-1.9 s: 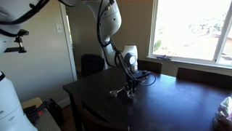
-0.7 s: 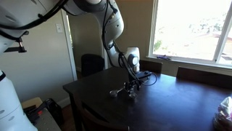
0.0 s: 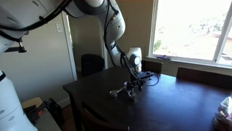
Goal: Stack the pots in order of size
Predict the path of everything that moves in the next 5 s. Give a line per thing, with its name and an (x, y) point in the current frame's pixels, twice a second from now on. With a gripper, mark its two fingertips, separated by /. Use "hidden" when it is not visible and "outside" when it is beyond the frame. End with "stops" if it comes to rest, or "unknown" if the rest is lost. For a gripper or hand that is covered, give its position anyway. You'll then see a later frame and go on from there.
medium steel pot: (131, 94) (131, 94) (131, 95) (131, 96) (131, 96) (130, 96) (129, 95) (131, 92) (132, 88) (133, 85) (130, 85)
gripper: (140, 91)/(132, 95) (139, 94)/(132, 97) (137, 96)/(134, 97) (137, 97)/(136, 98) (137, 98)/(137, 98) (135, 98)/(134, 98) (133, 97)/(132, 97) (134, 92)/(134, 92) (137, 87)/(136, 87) (136, 83)/(135, 84) (129, 81)/(129, 81)

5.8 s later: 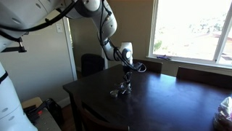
gripper: (128, 84)/(128, 84) (129, 86)/(128, 86) (129, 87)/(129, 87) (131, 85)/(128, 88) (133, 81)/(128, 85) (128, 81)/(121, 84) (119, 87)/(111, 90) (115, 91)/(108, 95) (115, 93)/(108, 97) (115, 94)/(110, 98) (117, 95)/(113, 98)

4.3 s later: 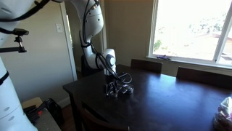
small steel pot: (115, 93) (115, 93) (116, 93) (117, 93) (115, 94) (111, 94) (108, 90) (110, 82) (115, 75) (123, 74) (130, 78)
gripper: (115, 93)/(108, 97) (117, 94)/(112, 99) (117, 96)/(115, 98) (116, 97)/(115, 97) (114, 98)/(114, 99) (110, 98)/(110, 99) (107, 93)/(107, 94) (107, 85)/(107, 86) (113, 77)/(113, 78) (121, 76)/(121, 76) (128, 80)/(127, 80)

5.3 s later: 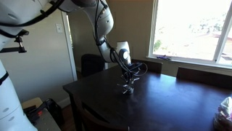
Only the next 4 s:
small steel pot: (132, 82) (132, 84) (132, 84) (130, 86) (128, 86) (126, 87) stops
gripper: (129, 83)/(128, 84) (130, 86)/(129, 86) (129, 87)/(128, 87) (126, 88)/(126, 88) (128, 87)/(124, 89) (128, 83)/(120, 87) (126, 83)/(118, 86) (124, 80)/(115, 83) (123, 78)/(113, 80)

